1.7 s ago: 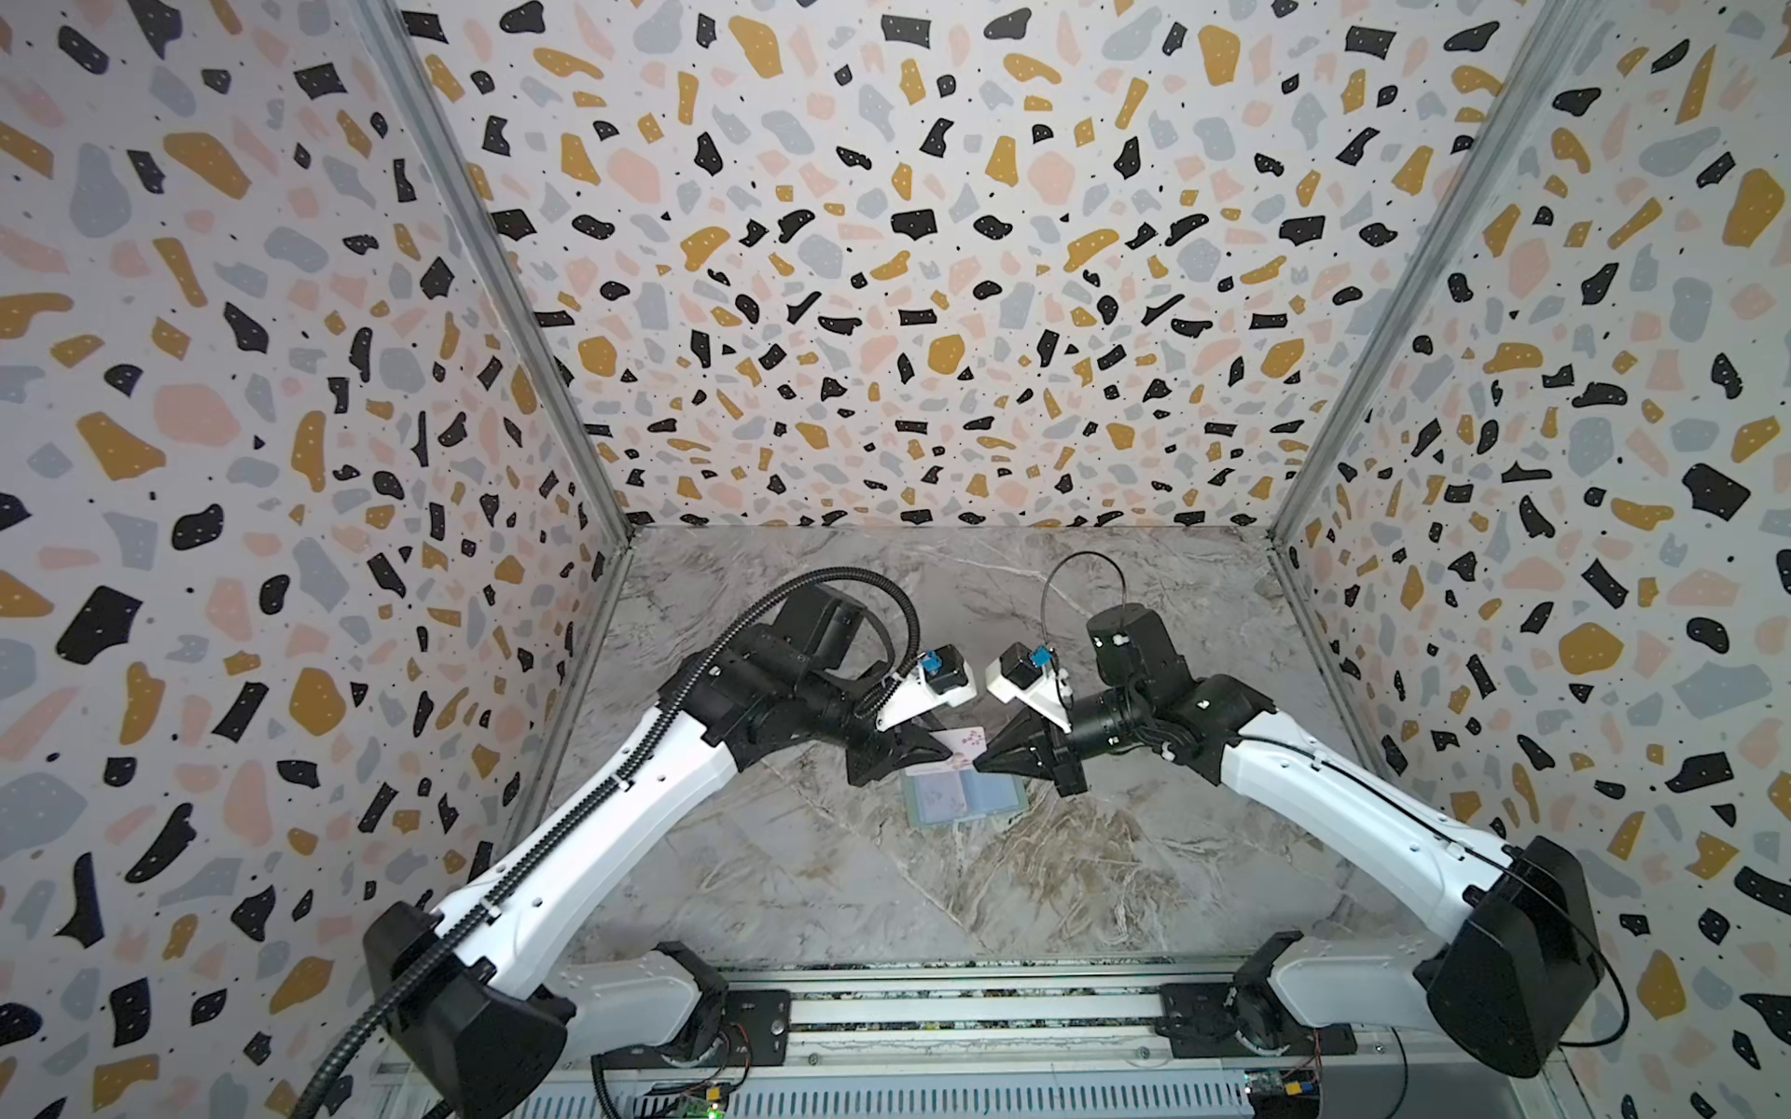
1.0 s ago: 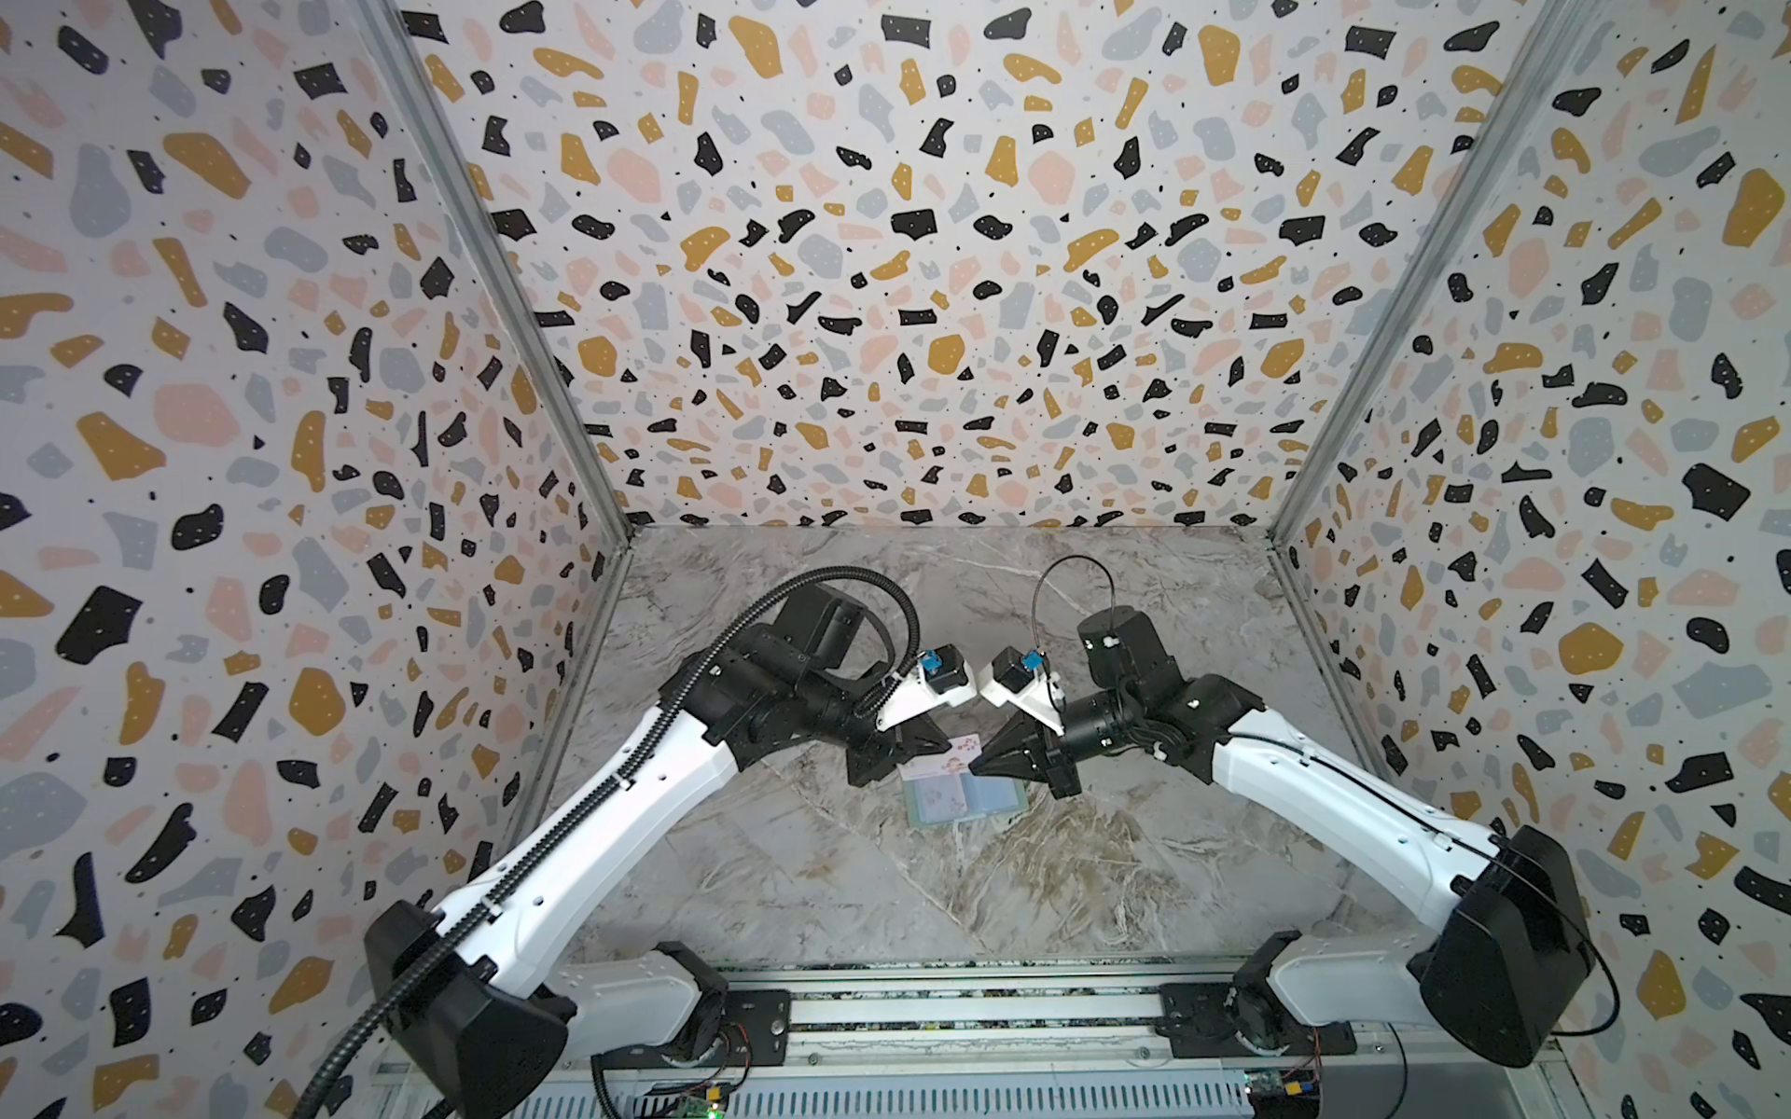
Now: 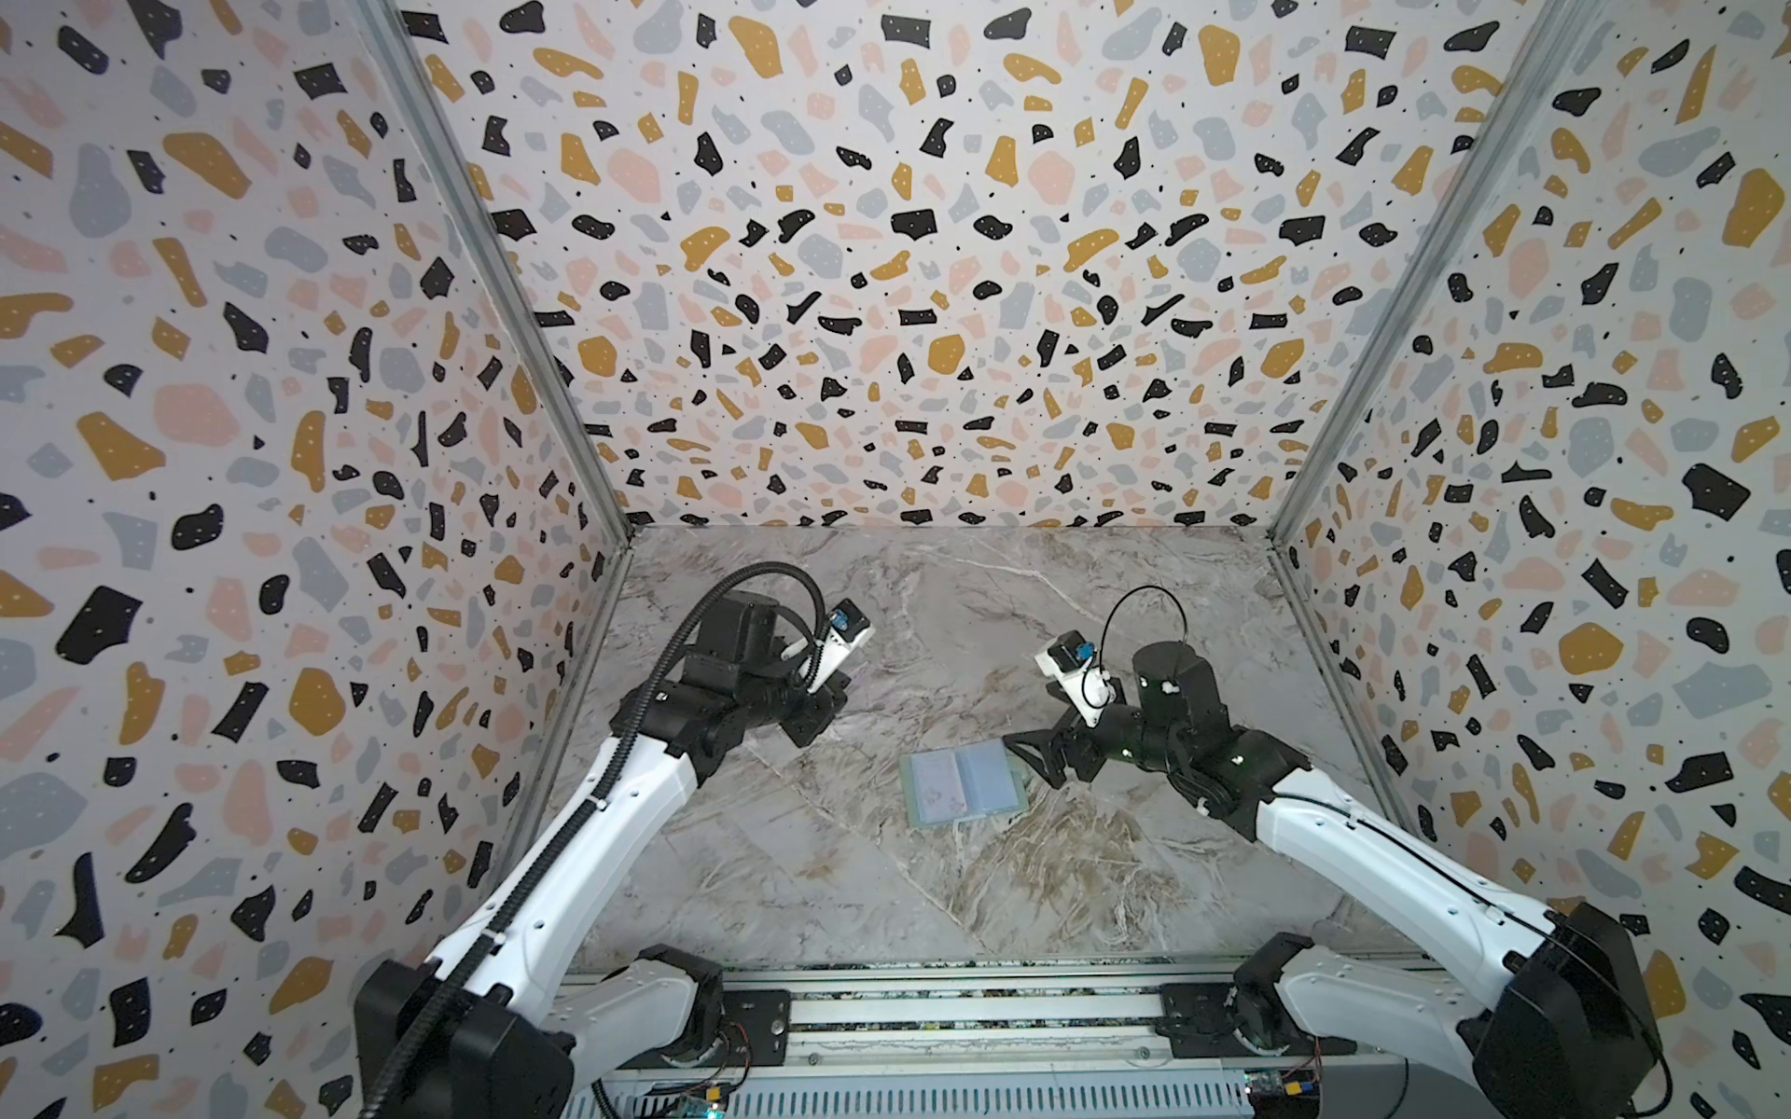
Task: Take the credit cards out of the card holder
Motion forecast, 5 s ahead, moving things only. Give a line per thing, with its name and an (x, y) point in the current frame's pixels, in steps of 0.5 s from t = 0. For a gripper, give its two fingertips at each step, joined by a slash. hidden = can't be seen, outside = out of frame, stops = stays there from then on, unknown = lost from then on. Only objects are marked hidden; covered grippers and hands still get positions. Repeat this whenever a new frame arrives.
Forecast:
robot's left gripper: (851, 680)/(851, 680) (810, 646)/(810, 646) (789, 648)/(789, 648) (780, 657)/(780, 657) (784, 666)/(784, 667) (781, 671)/(781, 671) (780, 677)/(780, 677) (779, 680)/(780, 682) (775, 680)/(781, 685) (772, 671)/(781, 680) (756, 646)/(772, 659)
robot's right gripper: (1004, 742)/(1044, 693) (1022, 705)/(1080, 667) (1034, 692)/(1096, 656) (1029, 697)/(1090, 661) stops

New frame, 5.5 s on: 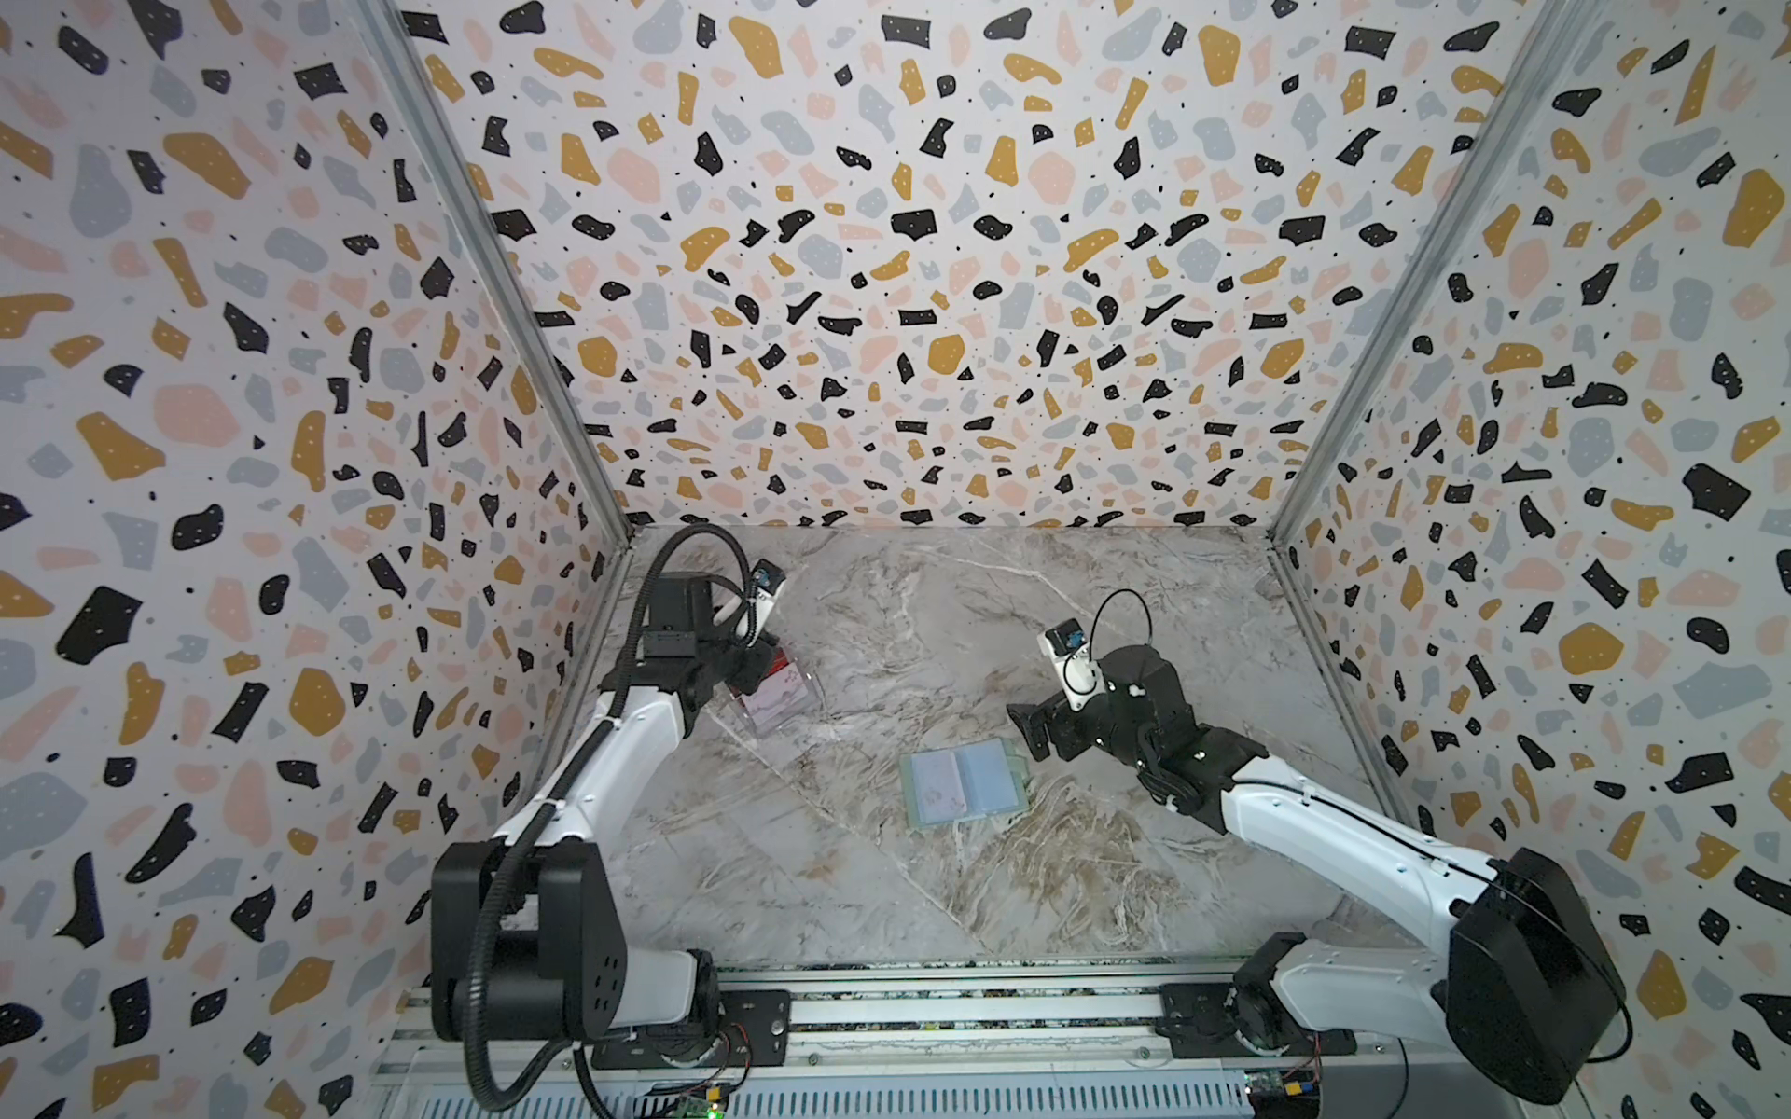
robot's left gripper: (752, 623)/(776, 638) (822, 651)/(849, 665) (890, 717)/(910, 728) (918, 765)/(924, 767) (916, 791)/(916, 791) stops
robot's right gripper: (1009, 708)/(1067, 673) (993, 718)/(1048, 679) (977, 733)/(1027, 694) (971, 745)/(1018, 706) (962, 755)/(1006, 716) (948, 768)/(987, 734) (927, 796)/(965, 760) (923, 802)/(961, 768) stops

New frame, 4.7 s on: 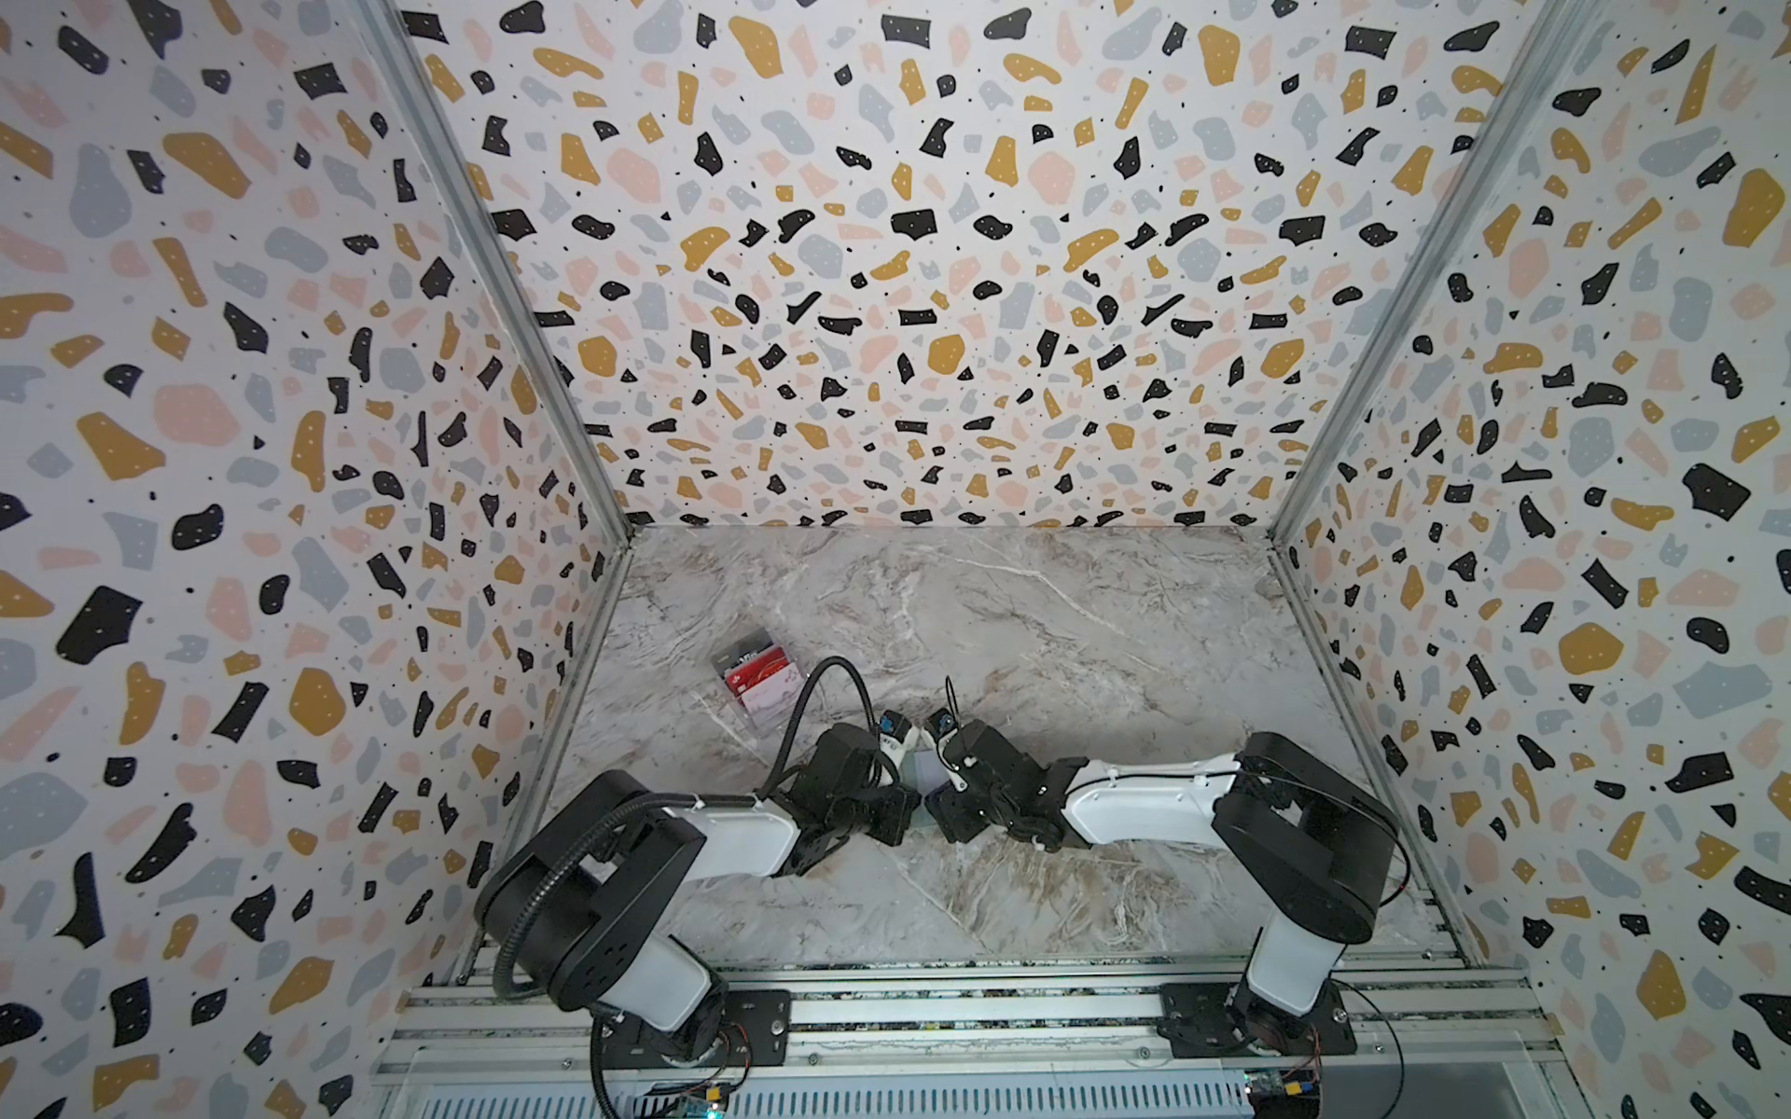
robot's right gripper: (929, 805)/(966, 778) (939, 797)/(970, 777) (969, 787)/(996, 772) (999, 775)/(1025, 763) (1017, 753)/(1045, 741) (967, 786)/(983, 780) (958, 790)/(971, 788) (953, 793)/(965, 792) (950, 780)/(960, 781) (947, 774)/(955, 776) (945, 791)/(953, 792)

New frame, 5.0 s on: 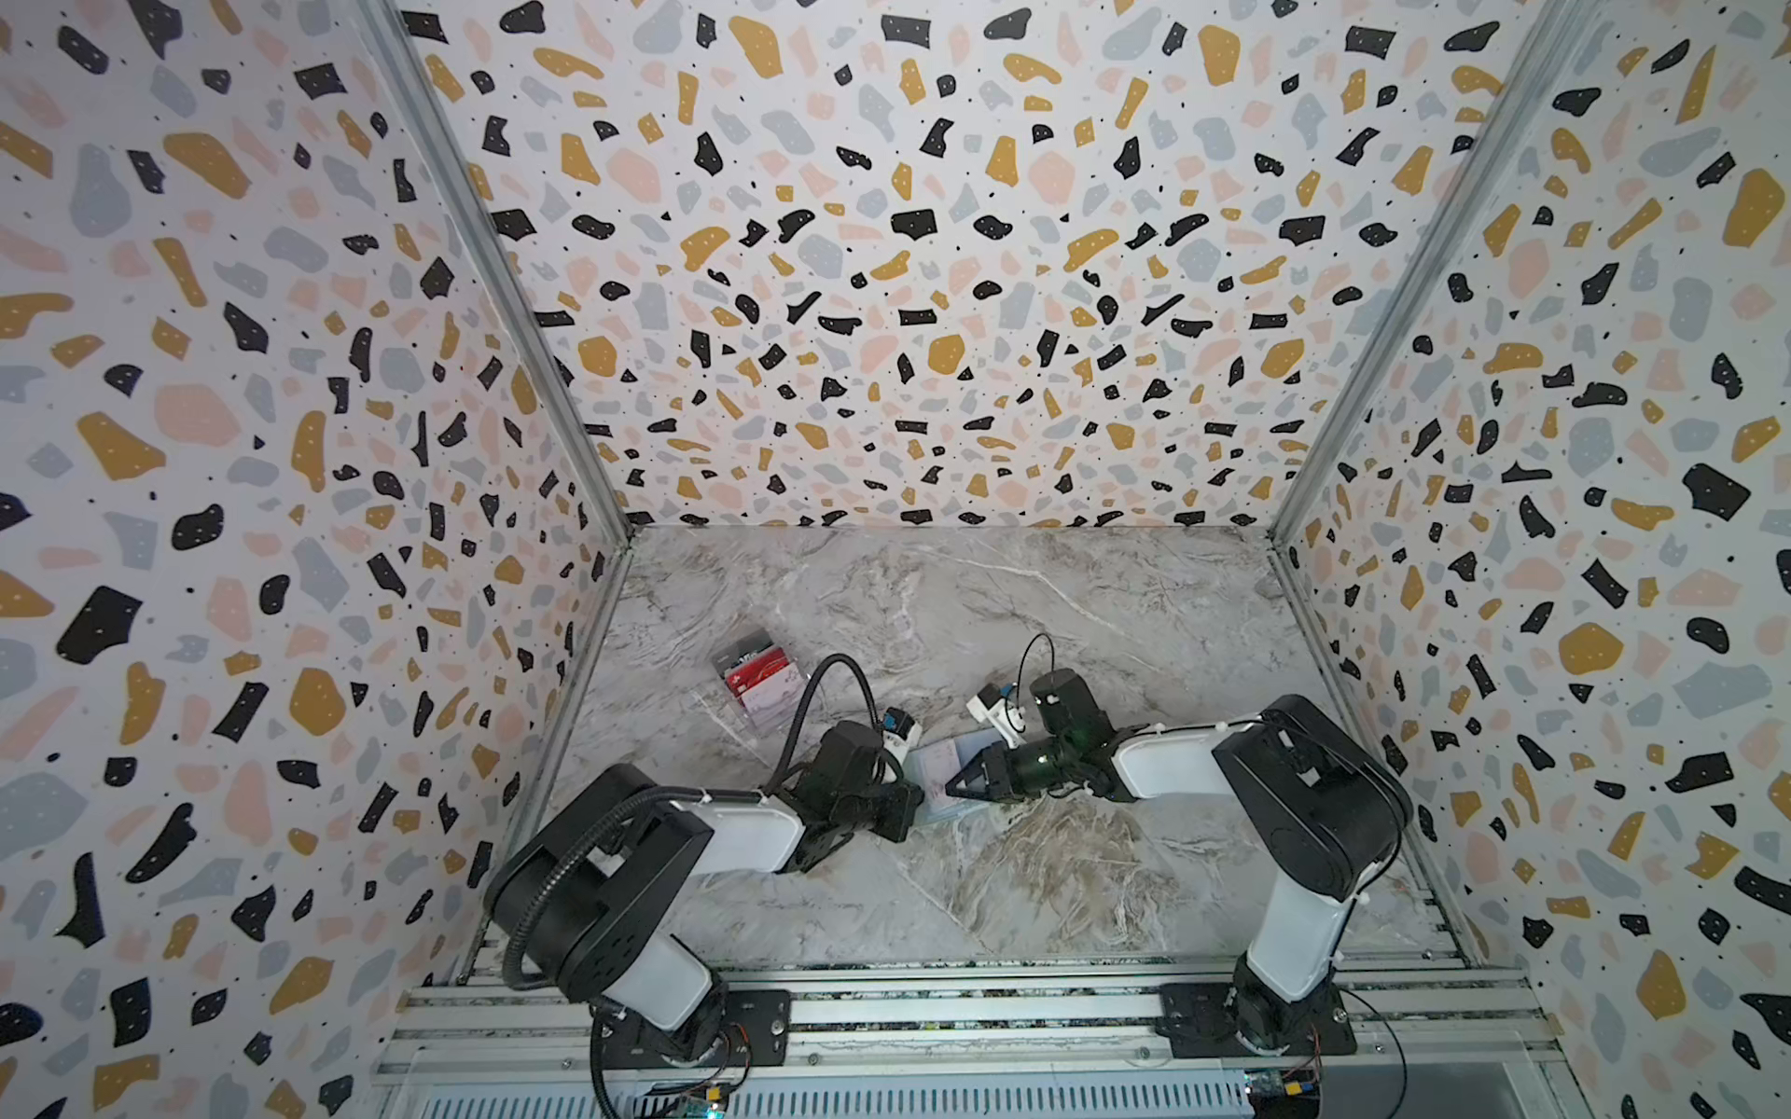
pale pink credit card: (943, 769) (943, 767) (943, 767) (953, 762) (963, 758) (969, 749) (983, 743) (998, 727) (1018, 699) (1008, 712) (995, 722)
robot's left gripper: (922, 795)/(922, 795) (924, 793)/(924, 793) (924, 793)/(924, 793) (922, 792)/(922, 792) (922, 791)/(922, 791) (922, 791)/(922, 791) (918, 790)/(921, 792) (906, 775)/(925, 784) (906, 745)/(932, 760) (913, 697)/(938, 717) (946, 696)/(959, 720)
robot's right gripper: (945, 791)/(953, 792) (938, 791)/(946, 793) (934, 789)/(941, 790) (950, 779)/(955, 780) (960, 776)/(964, 777) (968, 770)/(970, 770) (981, 767)/(982, 767) (997, 748)/(998, 748) (1019, 718)/(1020, 718) (1014, 727)/(1015, 726) (997, 743)/(997, 742)

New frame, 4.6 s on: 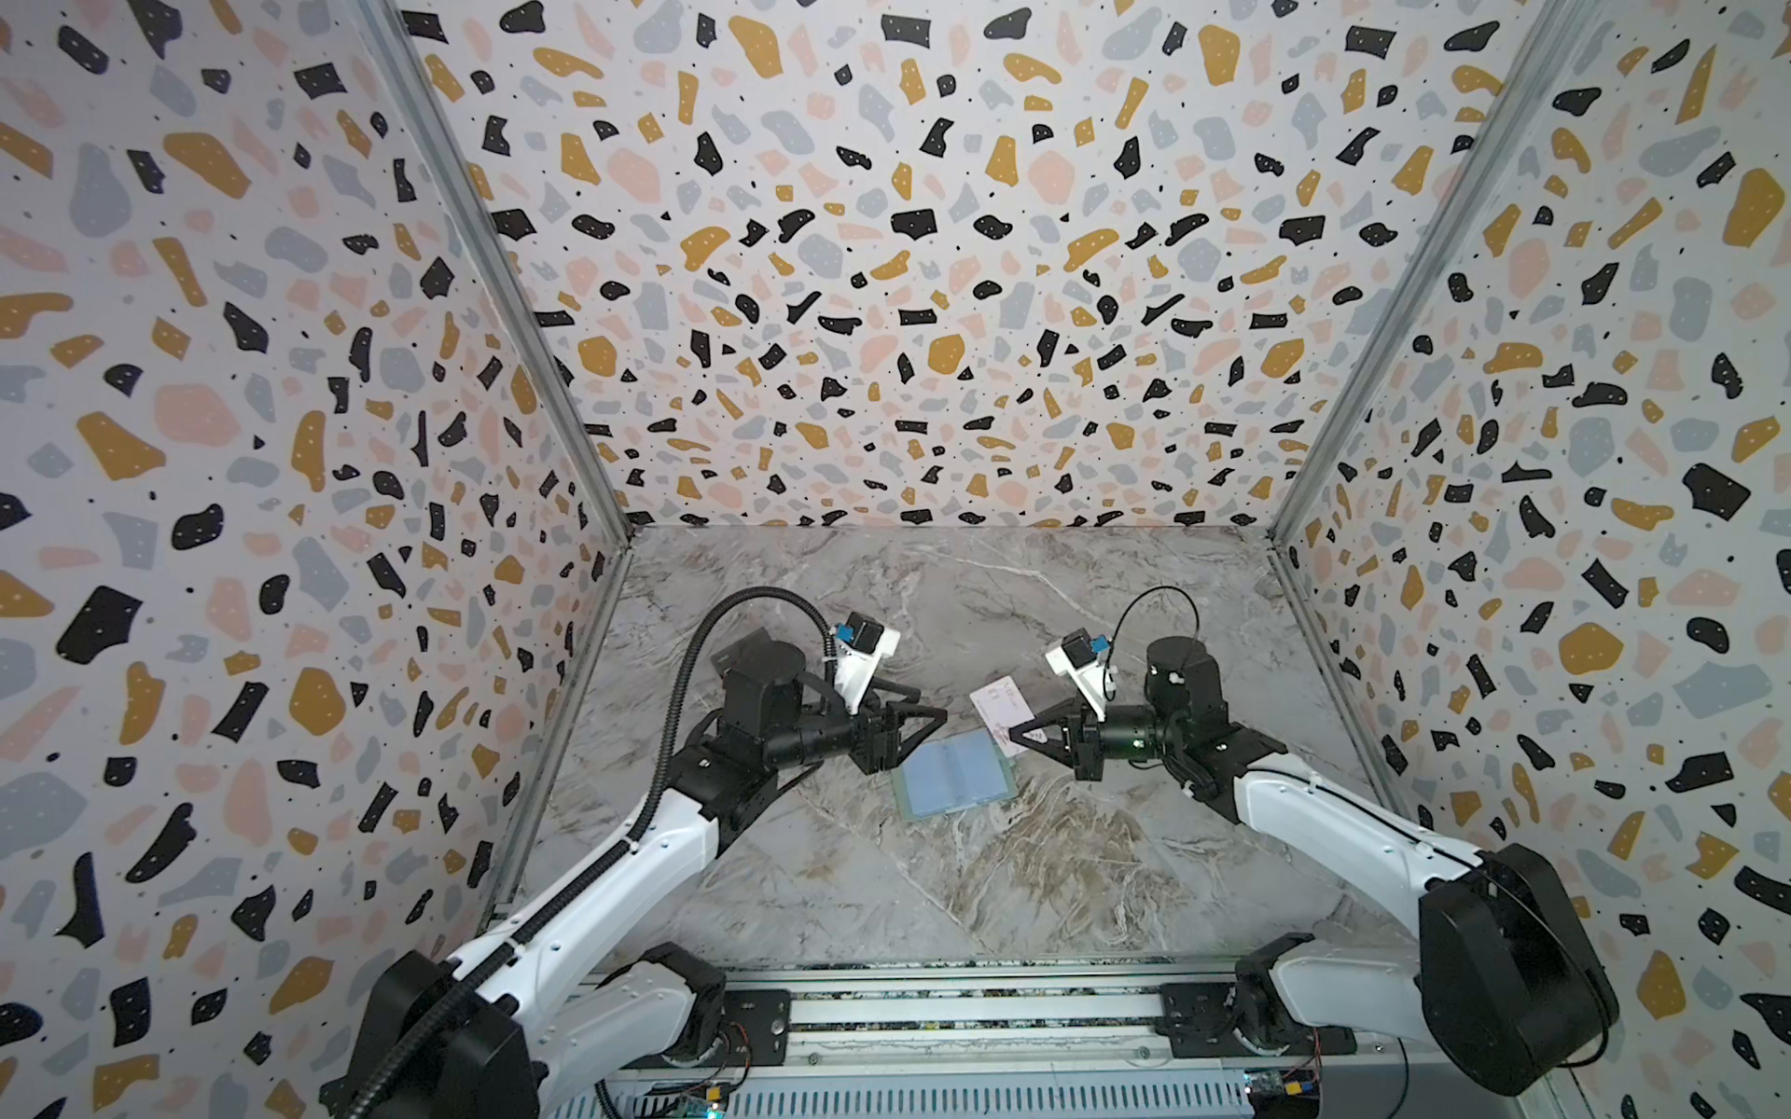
pale pink credit card: (1005, 716) (992, 724) (979, 731) (972, 735) (974, 733) (979, 666) (996, 651) stops
robot's left gripper: (922, 697)/(944, 718) (949, 699)/(961, 722) (955, 716)/(960, 732) (959, 726)/(960, 728) (963, 718)/(963, 718) (955, 660)/(955, 660) (966, 649)/(966, 649) (963, 649)/(963, 649) (968, 651)/(968, 651) stops
robot's right gripper: (1011, 734)/(1011, 733) (992, 745)/(992, 744) (981, 753)/(981, 751) (979, 756)/(978, 754) (981, 754)/(980, 734) (1004, 737)/(1010, 702) (1007, 696)/(1008, 675) (1010, 685)/(1009, 669) (1009, 679)/(1008, 666) stops

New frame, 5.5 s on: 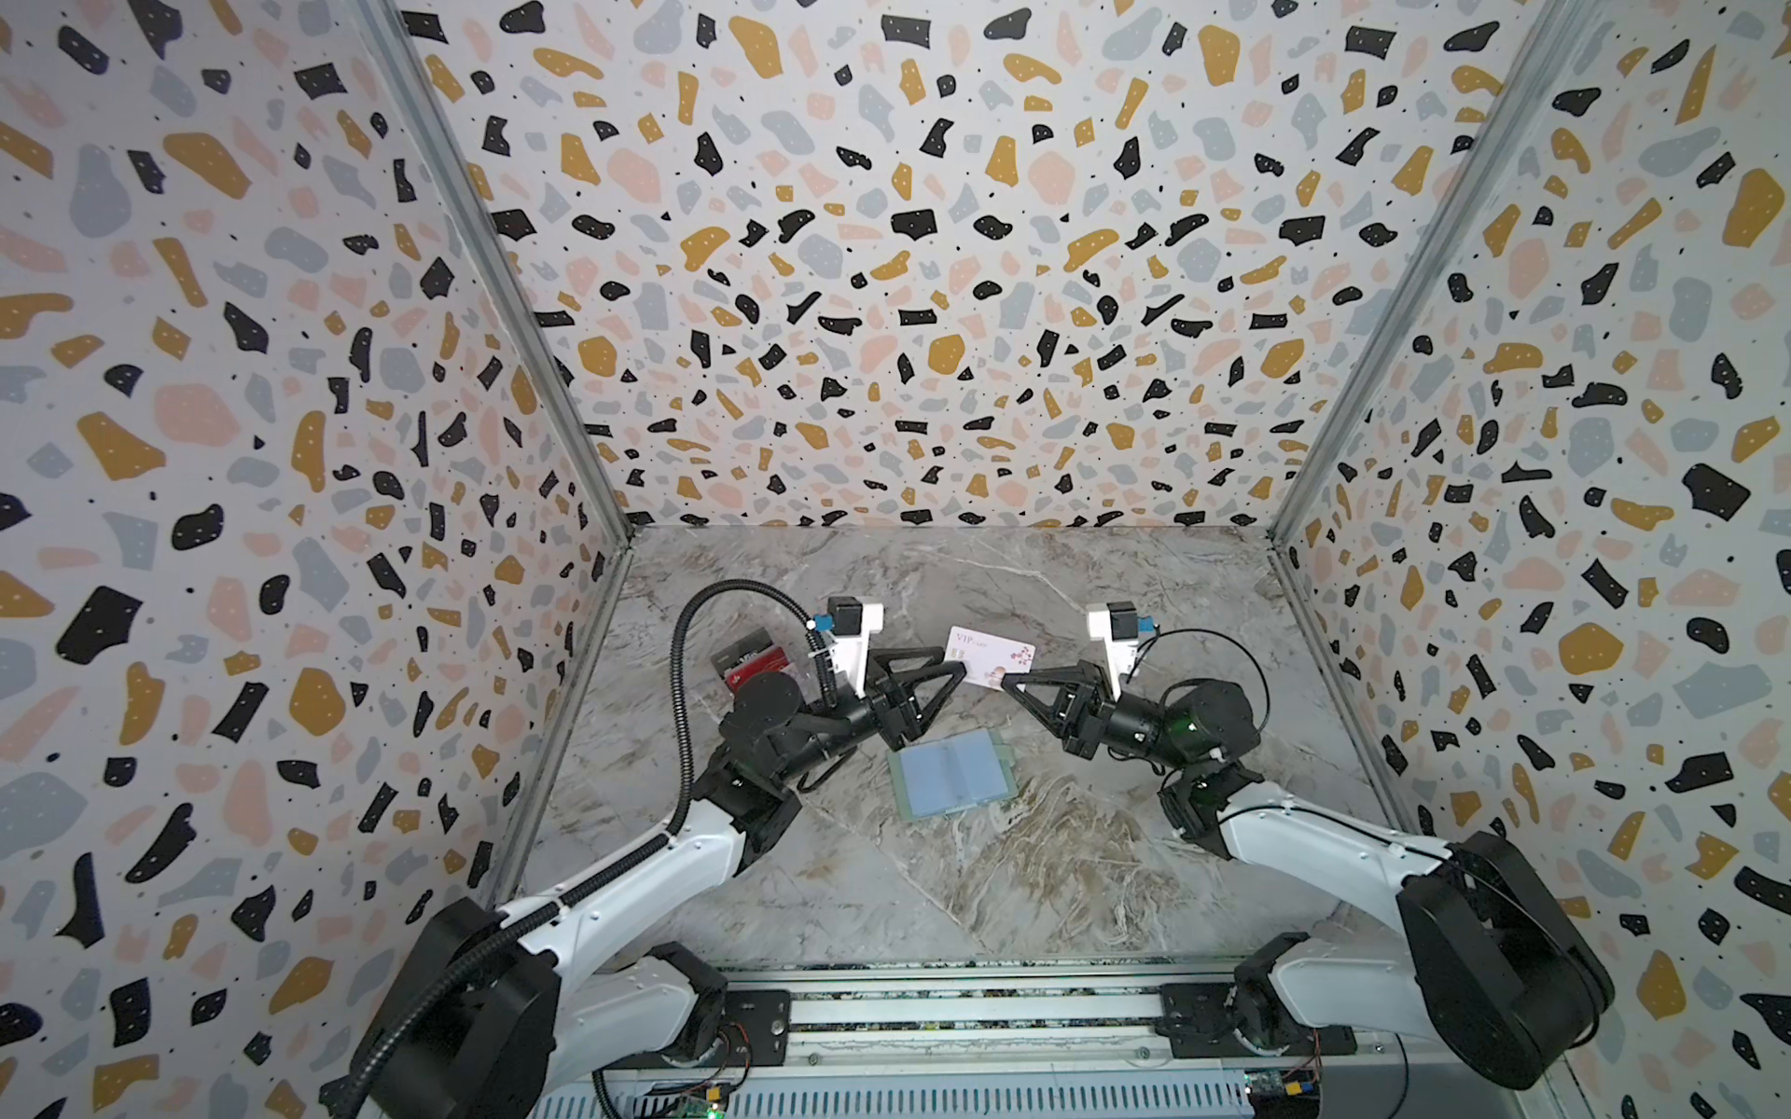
pale pink credit card: (988, 657) (991, 680) (989, 704) (979, 730) (964, 753) (951, 761) (943, 771) (937, 781) (932, 773) (913, 741) (876, 711)
robot's left gripper: (943, 655)/(962, 673) (928, 659)/(955, 681) (926, 680)/(950, 709) (941, 704)/(957, 734) (957, 733)/(962, 752) (950, 757)/(953, 772) (950, 763)/(951, 771) (950, 770)/(950, 770) (945, 762)/(945, 762) (922, 733)/(922, 733) (867, 697)/(867, 697)
robot's right gripper: (1004, 677)/(1004, 676) (1006, 700)/(1006, 699) (1012, 718)/(1012, 717) (1004, 748)/(1004, 747) (986, 765)/(986, 763) (974, 772)/(974, 770) (967, 778)/(967, 777) (964, 782)/(964, 781) (970, 770)/(977, 733) (1039, 713)/(1084, 670) (1068, 686)/(1130, 661)

